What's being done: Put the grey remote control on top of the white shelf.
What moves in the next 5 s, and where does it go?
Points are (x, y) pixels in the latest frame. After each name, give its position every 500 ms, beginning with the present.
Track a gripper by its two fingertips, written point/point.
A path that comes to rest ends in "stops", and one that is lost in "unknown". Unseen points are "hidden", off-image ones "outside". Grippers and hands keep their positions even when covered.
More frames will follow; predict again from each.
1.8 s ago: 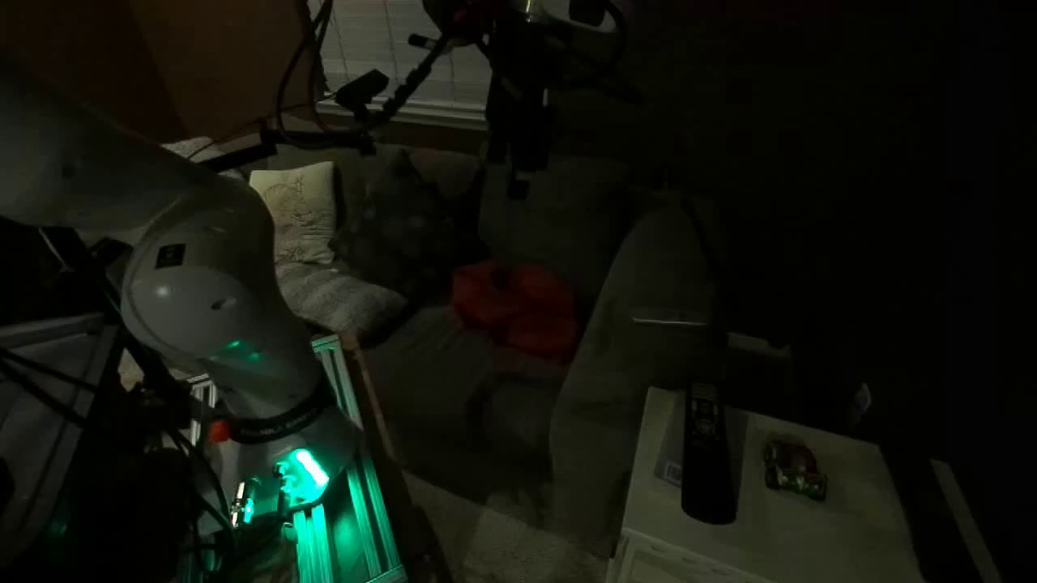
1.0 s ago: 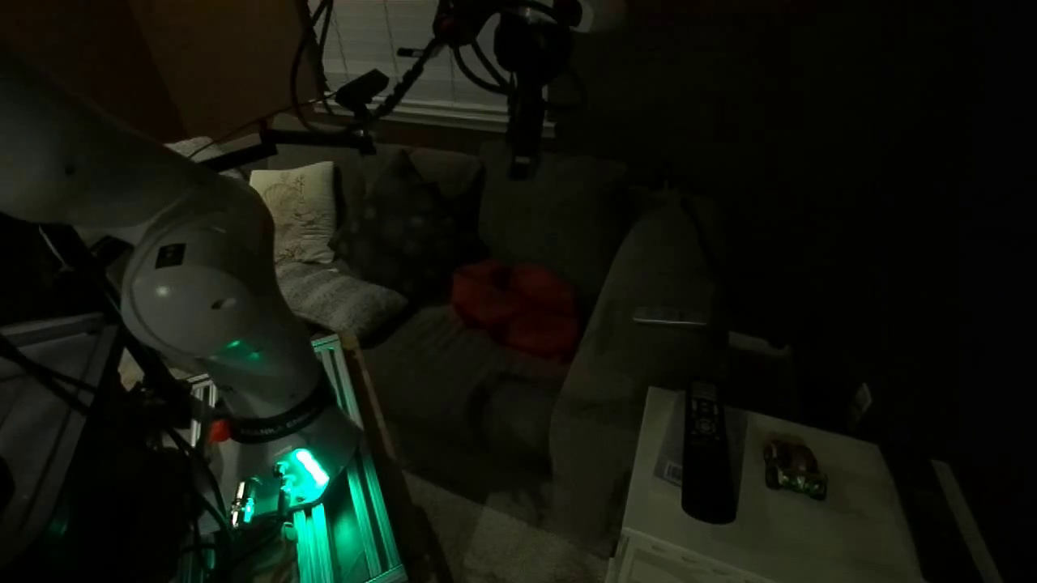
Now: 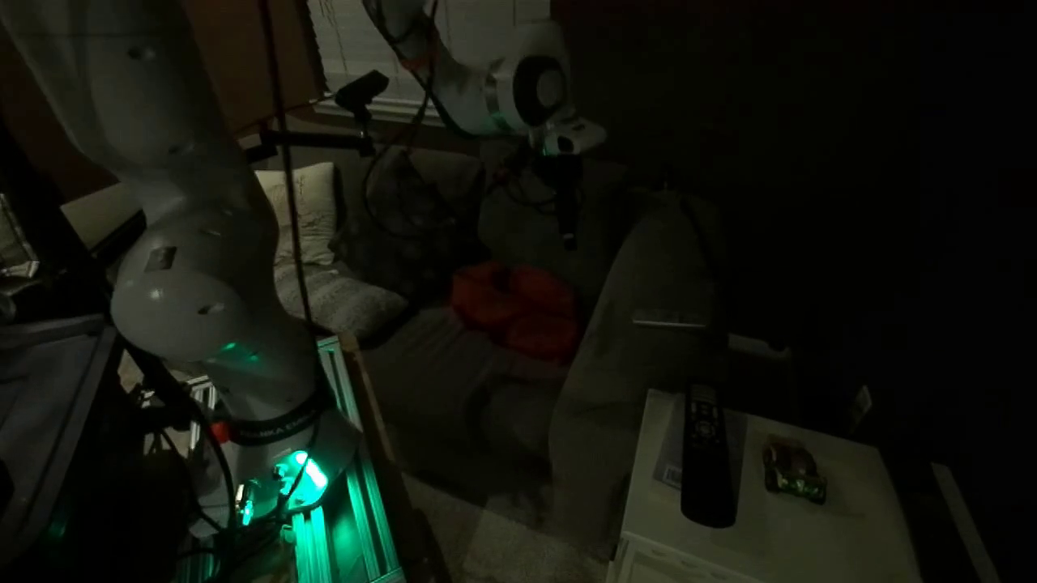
grey remote control: (669, 317) (669, 317) (669, 317) (669, 317) (669, 317) (669, 317) (670, 319) (671, 323) (672, 323) (677, 315) (702, 284)
gripper: (575, 246)/(575, 227) (583, 273)/(587, 259) (580, 270)/(587, 251) (632, 277)/(637, 255) (640, 286)/(644, 263) (659, 310)/(660, 283) (671, 319)/(670, 291) (684, 325)/(681, 298) (678, 331)/(672, 309) (671, 325)/(666, 310) (691, 284)/(687, 268)

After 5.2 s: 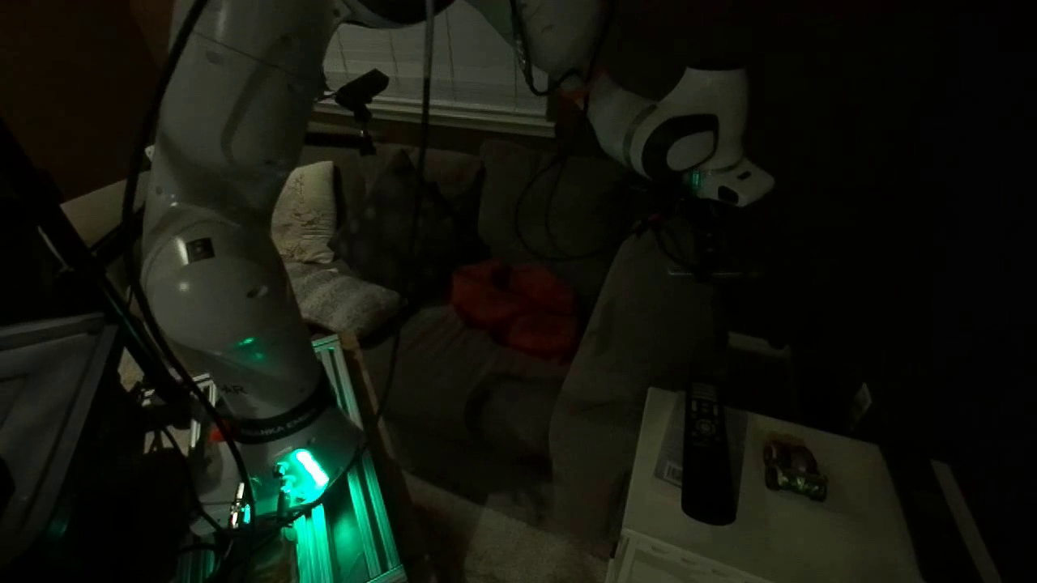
grey remote control: (711, 272) (756, 346) (760, 347) (799, 391) (854, 457) (909, 524) (888, 543) (863, 557) (858, 550) (853, 544) (849, 539)
gripper: (706, 279)/(703, 262) (738, 357)/(746, 335) (732, 353)/(739, 331) (825, 403)/(817, 373) (909, 527)/(895, 489) (911, 543)/(894, 504) outside/(891, 553) outside/(843, 545) (831, 575)/(822, 536) (833, 568)/(827, 530) (841, 573)/(834, 534)

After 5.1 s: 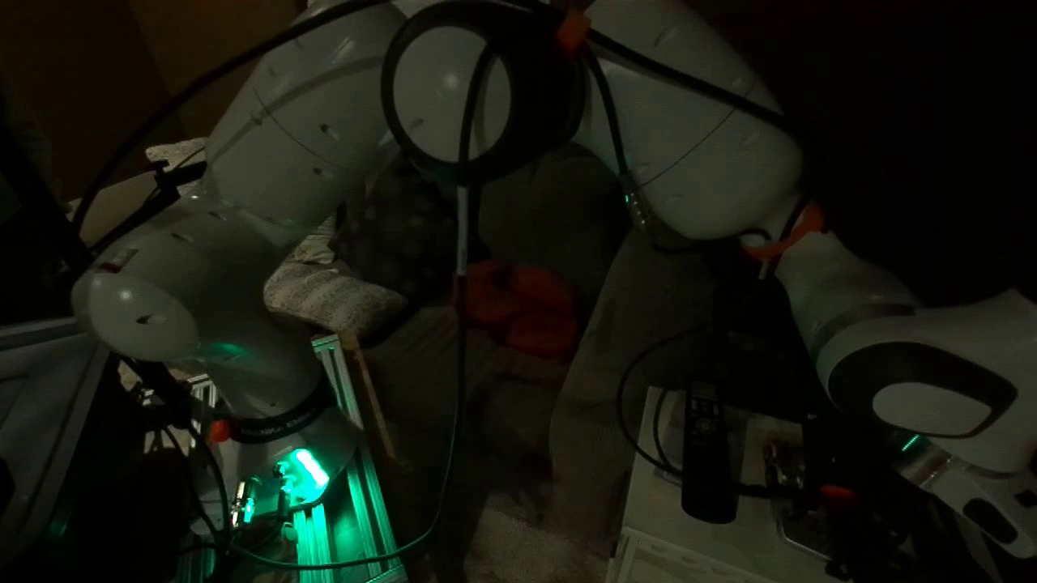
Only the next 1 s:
gripper: (839, 574)/(833, 535) (830, 578)/(824, 538) outside/(865, 519)

